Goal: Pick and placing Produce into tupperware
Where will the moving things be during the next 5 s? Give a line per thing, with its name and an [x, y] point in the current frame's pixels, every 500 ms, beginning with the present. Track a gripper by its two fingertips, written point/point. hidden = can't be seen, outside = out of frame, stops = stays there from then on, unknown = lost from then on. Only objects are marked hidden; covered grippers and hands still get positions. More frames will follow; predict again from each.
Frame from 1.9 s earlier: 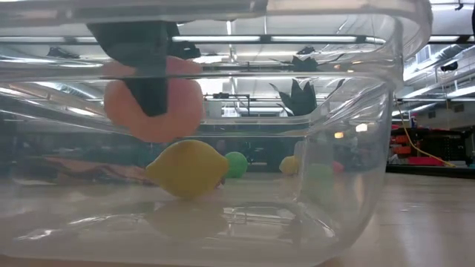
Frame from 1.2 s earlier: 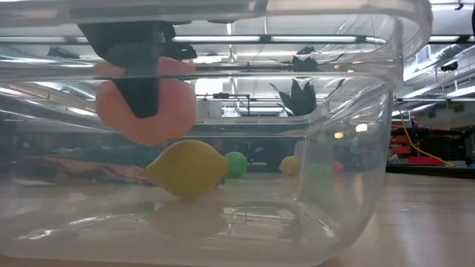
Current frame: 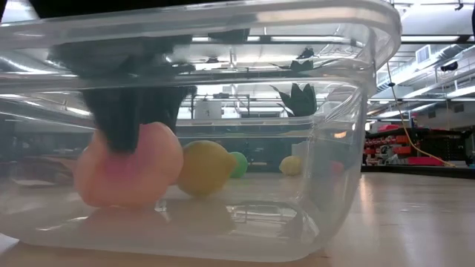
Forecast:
pink toy peach: [129, 165] [99, 168] [93, 170] [87, 171] stops
robot's left gripper: [175, 163]/[148, 151] [257, 56]/[277, 21] [238, 87]/[269, 71] [202, 94]/[235, 88] [206, 112]/[240, 106] [186, 153]/[226, 149] [205, 151]/[249, 143] [195, 168]/[239, 163] [189, 182]/[237, 179] [198, 183]/[228, 181] [205, 184]/[223, 182]

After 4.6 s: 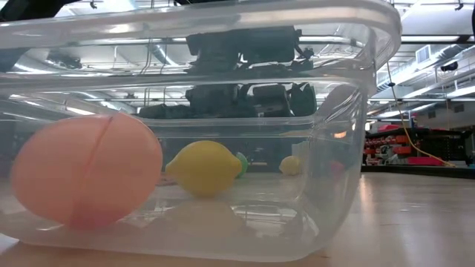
red toy strawberry: hidden hidden hidden hidden hidden hidden [251, 136] [270, 61] hidden [204, 2] [204, 73]
robot's left gripper: [200, 183]/[226, 181] [206, 184]/[222, 182] [210, 184]/[218, 183] [202, 188]/[238, 185] [210, 189]/[248, 185] [217, 188]/[241, 186] [241, 160]/[263, 155] [269, 81]/[292, 66] [240, 42]/[273, 19] [212, 24]/[255, 3] [197, 120]/[244, 112]

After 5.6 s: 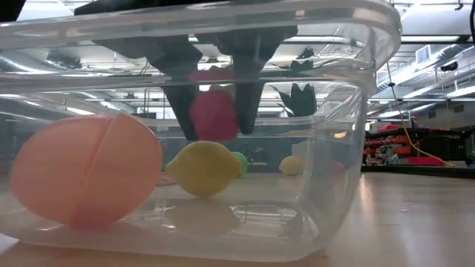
red toy strawberry: [214, 105] [221, 134] [229, 162] [235, 180] [239, 180] stops
robot's left gripper: [204, 144]/[250, 140] [216, 143]/[262, 137] [209, 180]/[257, 178] [214, 180]/[278, 176] [224, 78]/[269, 64] [239, 62]/[268, 52] [219, 73]/[233, 70] [271, 53]/[272, 53] [347, 20]/[347, 20] outside outside
robot's right gripper: outside outside outside outside outside outside outside [445, 35]/[449, 46] [423, 43]/[429, 52] [421, 45]/[427, 53] [428, 47]/[433, 55]

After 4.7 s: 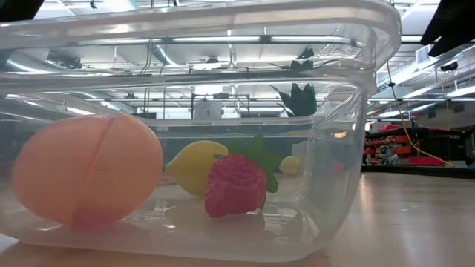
robot's left gripper: outside outside [241, 87]/[241, 87] [225, 92]/[225, 92] [228, 109]/[228, 109] [229, 129]/[230, 128] [226, 131]/[242, 123] [225, 152]/[247, 143] [223, 156]/[247, 149] [225, 156]/[253, 147] [221, 167]/[249, 161]
robot's right gripper: [423, 45]/[428, 54] [430, 47]/[435, 55] [418, 40]/[424, 49] [394, 46]/[401, 54] [389, 47]/[396, 55] [390, 47]/[397, 55] stops

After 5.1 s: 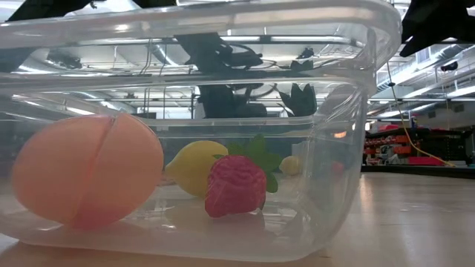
pink toy peach: [87, 171] [87, 171] [87, 171] [87, 171] [87, 171] [87, 171] [87, 171] [87, 171] [87, 171] [87, 171] [77, 169]
green toy pear: hidden hidden hidden hidden hidden [251, 96] [253, 83] [242, 45] [208, 38] [194, 101] [185, 132]
clear plastic tupperware: [184, 132] [184, 132] [184, 132] [184, 132] [184, 132] [184, 132] [184, 132] [184, 132] [184, 132] [184, 132] [173, 133]
robot's left gripper: [222, 170]/[250, 163] [225, 170]/[252, 163] [228, 169]/[248, 164] [230, 168]/[247, 164] [229, 160]/[245, 156] [242, 118]/[258, 110] [248, 97]/[272, 82] [232, 73]/[268, 48] [204, 63]/[247, 34] [191, 123]/[240, 110] [178, 150]/[230, 144]
robot's right gripper: [394, 46]/[399, 54] [393, 46]/[399, 54] [393, 46]/[398, 54] [393, 46]/[398, 54] [393, 46]/[398, 54] [394, 47]/[399, 55] [403, 51]/[407, 58] [430, 38]/[432, 47] outside outside outside

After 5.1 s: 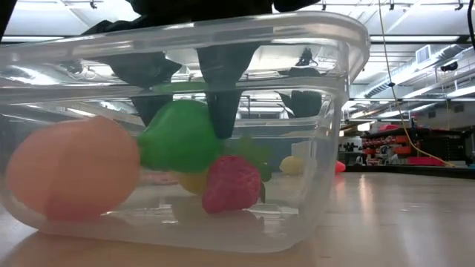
red toy strawberry: [236, 179] [267, 186] stops
green toy pear: [183, 136] [192, 170] stops
robot's left gripper: [178, 150]/[231, 143] [202, 145]/[270, 130] [241, 59]/[304, 19] outside outside outside [317, 24]/[318, 24] [264, 64]/[264, 64] [230, 59]/[232, 57] [228, 58]/[228, 57] [224, 59]/[224, 58]
robot's right gripper: outside outside outside outside outside [391, 28]/[394, 38] [390, 27]/[393, 36] [394, 28]/[397, 36] [395, 50]/[399, 57] [371, 80]/[378, 86] [358, 106]/[366, 110]

